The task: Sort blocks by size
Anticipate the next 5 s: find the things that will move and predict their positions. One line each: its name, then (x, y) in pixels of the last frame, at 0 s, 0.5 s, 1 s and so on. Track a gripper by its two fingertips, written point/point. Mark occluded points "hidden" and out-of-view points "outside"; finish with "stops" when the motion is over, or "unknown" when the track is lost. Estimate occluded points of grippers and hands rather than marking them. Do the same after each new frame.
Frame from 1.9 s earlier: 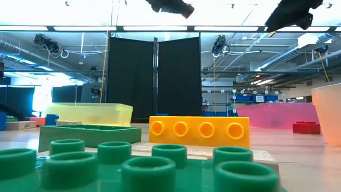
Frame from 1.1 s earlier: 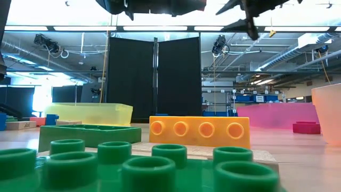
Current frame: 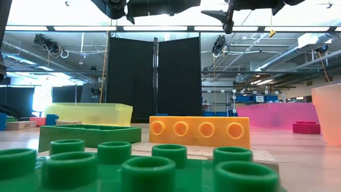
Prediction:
small red block: hidden hidden (205, 1) (205, 6) (206, 7) (212, 12) (231, 33) (271, 89) hidden hidden hidden
robot's left gripper: (198, 0)/outside outside (205, 1)/outside (207, 5)/(209, 3) (206, 6)/(209, 4) (203, 12)/(208, 10) (198, 22)/(206, 20) (198, 34)/(206, 28) (192, 44)/(199, 39) (194, 45)/(198, 43) (188, 51)/(190, 50)
robot's right gripper: outside/(201, 13) outside/(201, 8) outside/(201, 13) outside/(201, 13) outside/(202, 13) (203, 2)/(203, 14) (225, 35)/(229, 43) (265, 94)/(274, 95) (288, 115)/(300, 115) (282, 108)/(298, 110) (280, 85)/(294, 92)

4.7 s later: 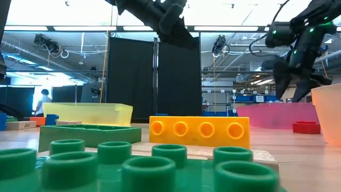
robot's left gripper: (193, 48)/(196, 46) (178, 53)/(181, 53) (95, 74)/(103, 74) (1, 85)/(8, 88) outside outside outside outside outside outside outside
robot's right gripper: (278, 100)/(294, 104) (279, 70)/(292, 78) (278, 58)/(288, 67) (279, 57)/(289, 67) (279, 57)/(289, 67) (274, 58)/(284, 68) (270, 60)/(280, 69) stops

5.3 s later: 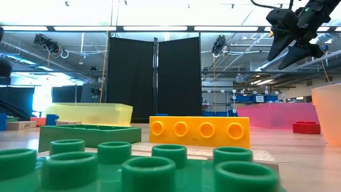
wooden block: hidden (43, 44) (95, 62) (104, 95) hidden hidden hidden hidden hidden hidden hidden
robot's left gripper: outside (66, 47)/(63, 45) (103, 65)/(103, 66) (109, 99)/(108, 99) (106, 119)/(104, 119) (115, 107)/(113, 106) (127, 77)/(130, 74) (146, 49)/(148, 45) (155, 54)/(158, 50) (130, 45)/(132, 40) (123, 46)/(124, 40)
robot's right gripper: (269, 61)/(279, 69) (269, 61)/(279, 69) (264, 60)/(274, 69) (254, 60)/(264, 69) (249, 68)/(261, 76) (249, 69)/(260, 77) (260, 74)/(271, 81) (262, 75)/(272, 82) (258, 53)/(264, 58) (313, 67)/(313, 69) outside

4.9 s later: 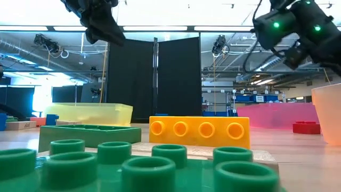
red toy brick: (306, 127) (306, 127) (299, 127) (281, 126) stops
robot's right gripper: outside outside outside outside outside outside (321, 26)/outside outside outside outside outside

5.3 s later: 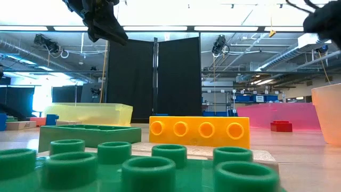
yellow toy brick: hidden hidden hidden hidden hidden hidden (200, 104) (213, 65) (234, 0) hidden hidden
robot's right gripper: outside (286, 75)/(313, 84) (204, 59)/(215, 74) (177, 62)/(185, 69) (191, 106)/(199, 107) (194, 122)/(201, 121) (198, 119)/(201, 119) (206, 61)/(210, 62) outside outside outside

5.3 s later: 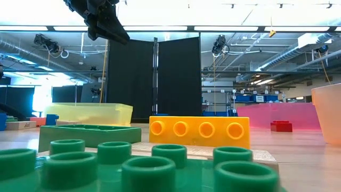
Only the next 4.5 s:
wooden block: (71, 124) (71, 124) (71, 124) (71, 124) (71, 124) (71, 124) (71, 124) (71, 124) (71, 124) (87, 112)
robot's left gripper: (126, 44)/(129, 40) (126, 44)/(129, 40) (127, 43)/(129, 40) (126, 44)/(130, 37) (125, 45)/(132, 37) (92, 67)/(108, 62) (76, 95)/(95, 96) (58, 125)/(81, 127) (59, 131)/(77, 132) (82, 118)/(90, 118)
robot's right gripper: outside outside outside (281, 26)/(298, 39) (223, 40)/(236, 49) (220, 54)/(230, 59) (224, 60)/(232, 62) (227, 61)/(233, 63) stops

